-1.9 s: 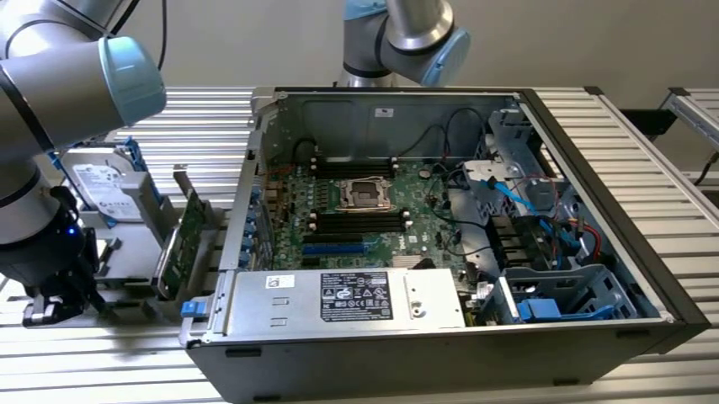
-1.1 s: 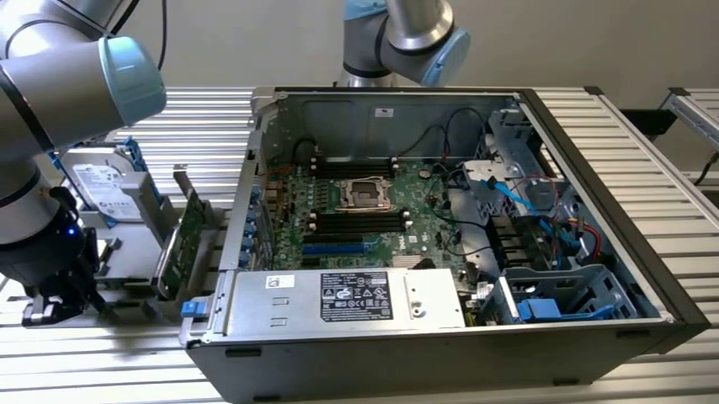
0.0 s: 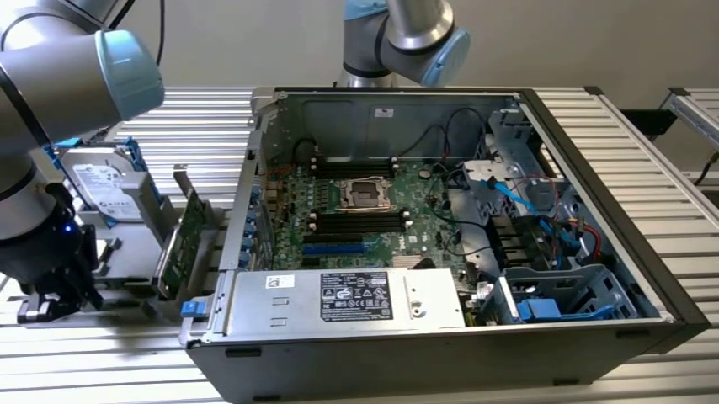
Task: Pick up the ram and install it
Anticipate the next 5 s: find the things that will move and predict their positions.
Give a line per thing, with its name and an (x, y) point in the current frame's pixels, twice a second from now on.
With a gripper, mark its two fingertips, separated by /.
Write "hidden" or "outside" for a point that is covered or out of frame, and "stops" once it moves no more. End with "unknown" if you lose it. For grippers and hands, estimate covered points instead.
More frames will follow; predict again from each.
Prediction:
green RAM stick: (86, 304) (77, 294) (70, 284) (66, 273) (62, 262) (58, 251) (61, 238) (63, 225) (65, 211) (83, 204) (104, 198)
gripper: (92, 306)/(90, 309) (83, 298)/(82, 302) (73, 289)/(72, 292) (68, 279)/(67, 282) (67, 268)/(65, 271) (67, 255)/(65, 258) (71, 242)/(69, 245) (76, 227)/(75, 231) (83, 212)/(81, 216) (92, 199)/(90, 202) (113, 192)/(112, 195)

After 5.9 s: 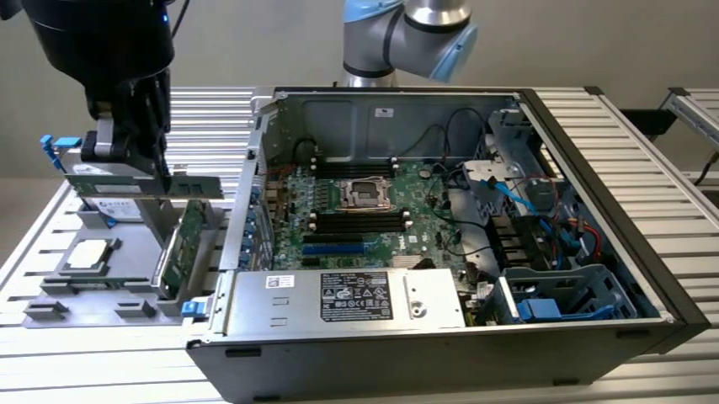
green RAM stick: (144, 186) (170, 182) (195, 176) (218, 171) (236, 164) (252, 157) (269, 149) (286, 143) (302, 138) (318, 134) (333, 130)
gripper: (160, 186)/(158, 189) (184, 182)/(183, 185) (207, 177)/(206, 180) (228, 172)/(228, 175) (247, 165)/(247, 168) (263, 156)/(263, 159) (278, 149)/(278, 151) (293, 143)/(293, 146) (308, 139)/(308, 141) (323, 134)/(323, 137) (339, 130)/(339, 132)

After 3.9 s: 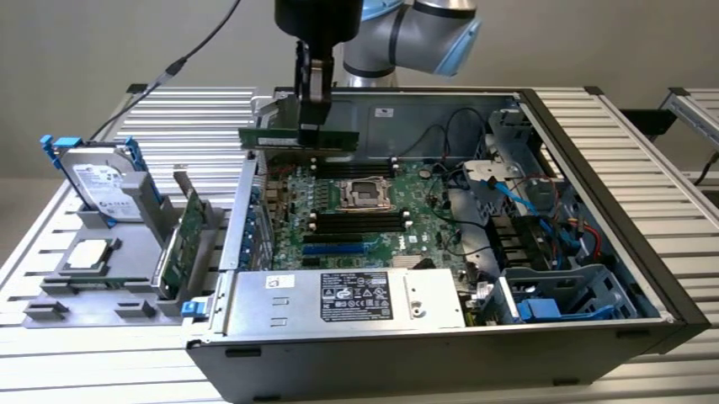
green RAM stick: (299, 139) (314, 135) (330, 131) (344, 127) (351, 125) (357, 123) (360, 123) stops
gripper: (305, 140)/(305, 142) (320, 135)/(320, 137) (335, 131)/(336, 133) (351, 127)/(352, 129) (359, 123)/(359, 125) (363, 122)/(363, 124) (368, 121)/(369, 123) stops

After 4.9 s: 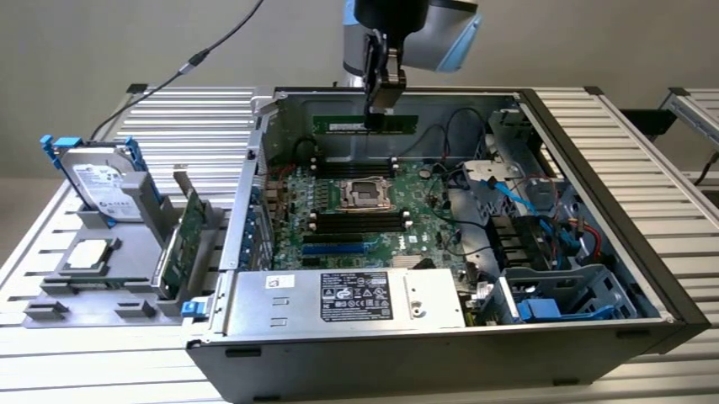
green RAM stick: (365, 125) (364, 129) (364, 135) (363, 141) (363, 147) (362, 153) (362, 158) (362, 163) (362, 168) (362, 173) (361, 178)
gripper: (371, 123)/(371, 125) (370, 128)/(371, 130) (370, 134)/(370, 136) (369, 139)/(369, 141) (369, 147)/(370, 149) (369, 152)/(369, 154) (368, 157)/(369, 159) (368, 163)/(368, 165) (368, 168)/(368, 170) (367, 172)/(368, 174) (367, 177)/(367, 179)

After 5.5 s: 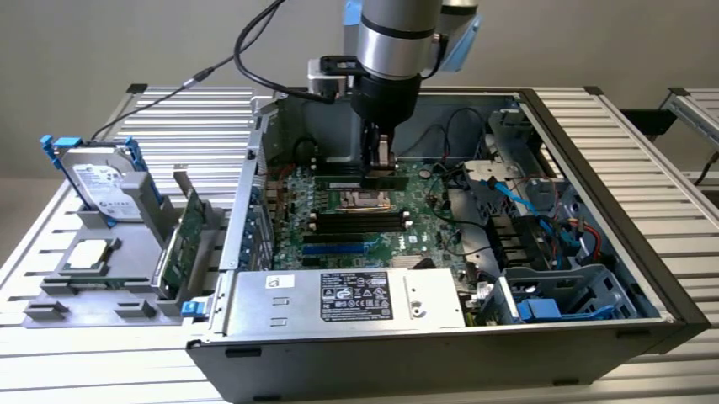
green RAM stick: (361, 183) (361, 189) (361, 194) (361, 200) (361, 205) (361, 210) (361, 212) stops
gripper: (367, 183)/(367, 185) (367, 188)/(367, 190) (366, 193)/(367, 195) (366, 199)/(367, 201) (366, 204)/(367, 206) (367, 209)/(367, 211) (367, 211)/(368, 213) stops

